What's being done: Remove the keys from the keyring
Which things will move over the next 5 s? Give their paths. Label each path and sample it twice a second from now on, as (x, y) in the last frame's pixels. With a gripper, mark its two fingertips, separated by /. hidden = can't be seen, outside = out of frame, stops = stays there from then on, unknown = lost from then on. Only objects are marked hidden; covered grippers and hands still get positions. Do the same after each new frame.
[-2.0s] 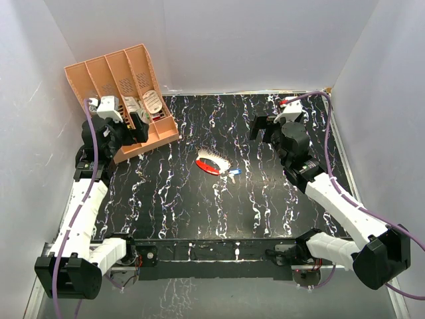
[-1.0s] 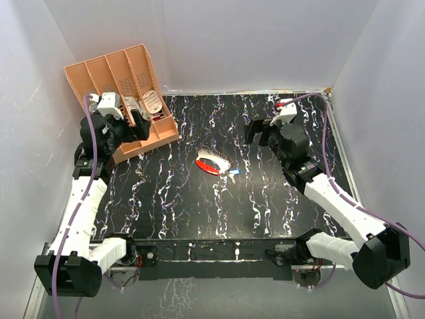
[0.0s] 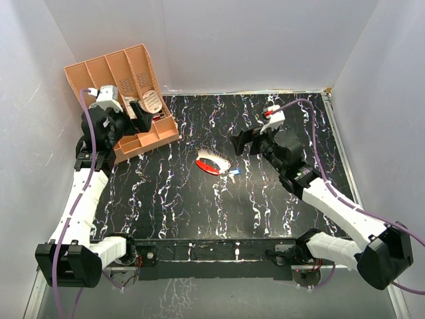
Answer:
metal keyring holder with red handle: (212, 163) (212, 163) (212, 163) (212, 163) (212, 163) (211, 162) (210, 161) (211, 157) (222, 149) (218, 149) (211, 147)
key with blue head: (234, 173) (234, 173) (234, 173) hidden hidden hidden hidden hidden hidden (224, 138) (212, 132)
robot's left gripper: (129, 116)/(152, 114) (139, 122)/(159, 120) (145, 130)/(164, 131) (147, 135)/(165, 135) (147, 134)/(165, 134) (148, 134)/(166, 134) (148, 134)/(166, 135) (151, 127)/(168, 127) (164, 117)/(166, 117) (164, 112)/(165, 112) (192, 128)/(193, 129)
robot's right gripper: (231, 136)/(252, 130) (211, 149)/(231, 139) (217, 156)/(237, 149) (224, 167)/(240, 162) (228, 169)/(237, 166) (228, 167)/(233, 165) (228, 165)/(228, 165) (229, 153)/(229, 153) (229, 131)/(229, 131) (223, 129)/(223, 129) (214, 125)/(214, 125)

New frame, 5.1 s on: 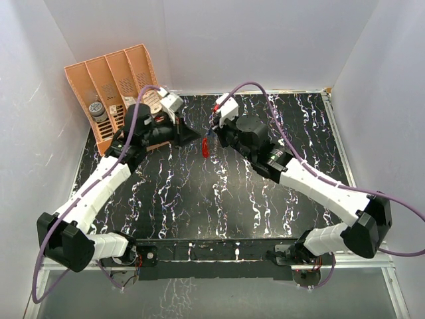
metal keyring holder with red handle: (211, 146) (210, 148) (209, 145) (207, 145) (204, 142) (200, 142) hidden hidden hidden hidden hidden
robot's left gripper: (199, 133)/(200, 134) (199, 129)/(204, 132) (204, 134)/(211, 140) (206, 133)/(212, 137) (207, 130)/(211, 132) (205, 129)/(206, 130) (194, 122)/(195, 123) (196, 123)/(197, 124) (198, 125)/(199, 126) (199, 126)/(200, 127) (196, 122)/(197, 123)
robot's right gripper: (213, 125)/(213, 125) (211, 128)/(211, 128) (210, 124)/(210, 124) (210, 123)/(210, 123) (210, 123)/(210, 123) (209, 123)/(210, 122) (212, 132)/(223, 125) (204, 142)/(215, 131) (201, 138)/(211, 129) (205, 129)/(210, 125) (209, 128)/(209, 128)

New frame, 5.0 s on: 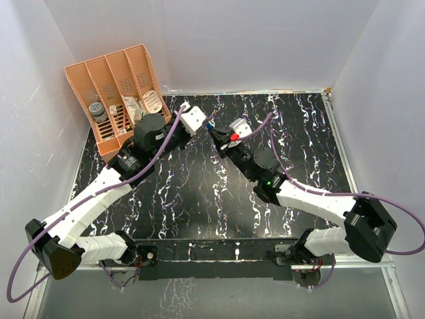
metal keyring holder with red handle: hidden hidden hidden (207, 124) hidden (222, 126) (228, 124) (230, 128) (231, 130) (218, 137) (220, 134)
key with blue head: (210, 126) (220, 122) (221, 122) hidden hidden hidden hidden hidden hidden hidden hidden
robot's left gripper: (196, 122)/(197, 123) (197, 123)/(198, 124) (199, 123)/(200, 124) (190, 121)/(195, 126) (193, 112)/(197, 115) (213, 109)/(214, 111) (219, 107)/(222, 110) (216, 108)/(220, 112) (217, 111)/(221, 115) (219, 117)/(223, 122) (213, 119)/(216, 123)
robot's right gripper: (209, 128)/(209, 128) (221, 124)/(221, 124) (223, 124)/(223, 124) (231, 112)/(231, 112) (238, 109)/(238, 109) (238, 109)/(238, 109) (234, 111)/(234, 111) (233, 117)/(233, 117) stops

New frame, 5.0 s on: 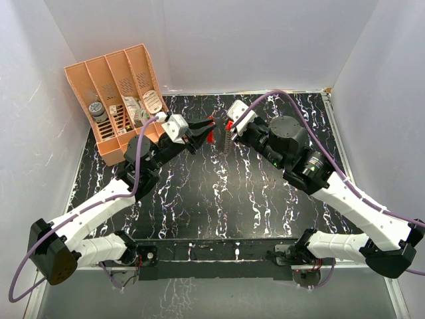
metal keyring holder with red handle: (219, 134) (226, 134) (224, 134) (221, 134) (222, 135) (212, 134) (210, 135) (210, 139) (211, 143) (214, 142) (218, 140)
robot's left gripper: (213, 120)/(216, 123) (221, 123)/(223, 126) (222, 120)/(225, 123) (224, 117)/(227, 121) (224, 118)/(224, 119) (218, 121)/(219, 122) (217, 127)/(218, 128) (217, 128)/(218, 129) (217, 126)/(218, 127) stops
robot's right gripper: (232, 117)/(232, 117) (231, 117)/(231, 117) (230, 118)/(230, 118) (229, 118)/(229, 118) (230, 121)/(230, 121) (228, 120)/(228, 120) (226, 120)/(226, 120) (225, 121)/(225, 121) (224, 121)/(224, 121) (222, 127)/(225, 123) (239, 109)/(241, 108)

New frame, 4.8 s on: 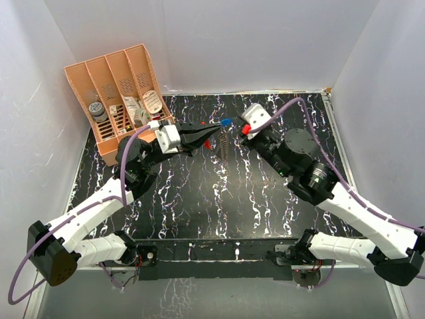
metal keyring holder with red handle: (216, 140) (220, 139) (221, 138) (224, 139) (224, 138) (222, 138) (223, 138) (226, 136) (225, 136) (223, 136) (221, 135)
robot's left gripper: (220, 124)/(221, 126) (223, 124)/(223, 125) (224, 117)/(225, 119) (224, 120)/(225, 122) (225, 117)/(225, 118) (225, 117)/(225, 118) (227, 116)/(227, 117) stops
robot's right gripper: (232, 117)/(234, 115) (233, 114)/(235, 112) (230, 125)/(231, 123) (228, 124)/(230, 122) (243, 120)/(247, 116) (232, 126)/(237, 120) (229, 125)/(235, 118) (228, 122)/(236, 113) (231, 118)/(240, 110) (229, 119)/(239, 110) (227, 121)/(239, 109)

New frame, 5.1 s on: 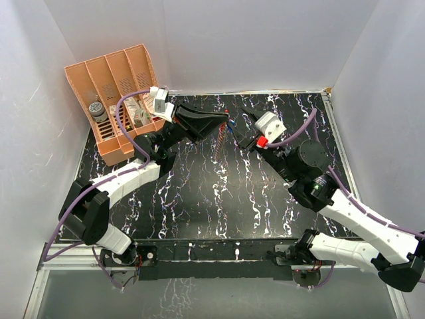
metal keyring holder with red handle: (220, 135) (232, 134) (229, 134) (223, 136) (224, 141) (226, 141) (228, 142) (226, 142) (226, 142) (229, 145) (231, 144)
robot's left gripper: (228, 115)/(227, 116) (228, 114)/(228, 115) (229, 113)/(229, 113) (230, 109)/(230, 110) (221, 103)/(222, 108) (214, 102)/(219, 113) (216, 117)/(222, 128) (220, 115)/(223, 121) (225, 118)/(227, 124) (228, 119)/(230, 125) (232, 122)/(232, 123)
robot's right gripper: (227, 120)/(238, 109) (229, 116)/(233, 112) (230, 115)/(230, 115) (226, 119)/(226, 119) (229, 123)/(229, 122) stops

